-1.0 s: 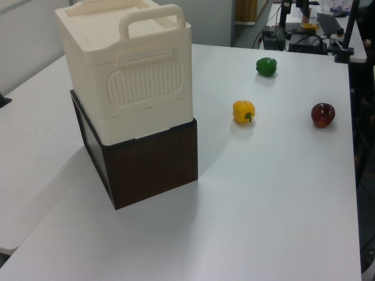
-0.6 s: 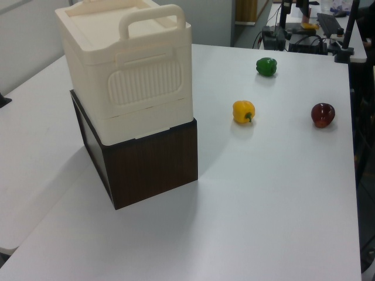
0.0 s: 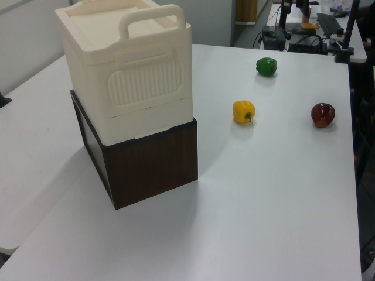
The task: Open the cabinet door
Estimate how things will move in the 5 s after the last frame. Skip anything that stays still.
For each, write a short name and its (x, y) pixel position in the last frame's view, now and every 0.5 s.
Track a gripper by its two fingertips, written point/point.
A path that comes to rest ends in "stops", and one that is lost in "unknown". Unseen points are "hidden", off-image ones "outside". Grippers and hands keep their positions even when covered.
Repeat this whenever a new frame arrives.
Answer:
gripper: (298, 8)/(287, 14) (298, 8)/(287, 14) (298, 8)/(287, 14) (296, 9)/(285, 15) (296, 14)/(286, 19) (290, 17)/(280, 23) (280, 18)/(269, 24) (276, 20)/(266, 26) (265, 22)/(259, 29) (236, 25)/(240, 34) (216, 31)/(224, 41)

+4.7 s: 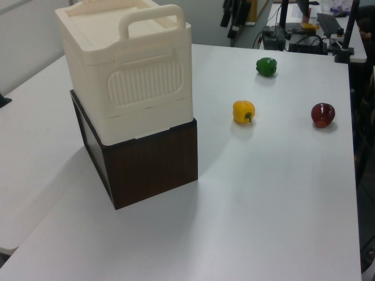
translucent amber cabinet door: hidden hidden hidden hidden hidden (183, 60) (189, 58) (195, 56) (198, 54) stops
gripper: (223, 28)/(230, 38) (203, 37)/(211, 48) (193, 57)/(202, 67) (186, 67)/(192, 75) (187, 74)/(188, 76) (189, 74)/(190, 76) (217, 66)/(220, 69) (254, 42)/(259, 53) (272, 31)/(266, 41) (280, 26)/(270, 35) (282, 30)/(272, 39)

